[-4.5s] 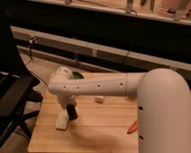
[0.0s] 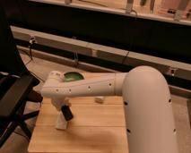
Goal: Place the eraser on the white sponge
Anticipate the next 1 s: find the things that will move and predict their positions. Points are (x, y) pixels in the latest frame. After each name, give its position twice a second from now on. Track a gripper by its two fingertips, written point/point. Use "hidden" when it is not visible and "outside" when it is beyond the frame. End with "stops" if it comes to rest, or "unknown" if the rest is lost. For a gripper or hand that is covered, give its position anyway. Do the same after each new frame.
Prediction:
black eraser: (67, 113) (65, 118) (64, 120)
robot's right gripper: (66, 109)/(60, 112) (70, 110)/(53, 119) (69, 114)/(49, 125)

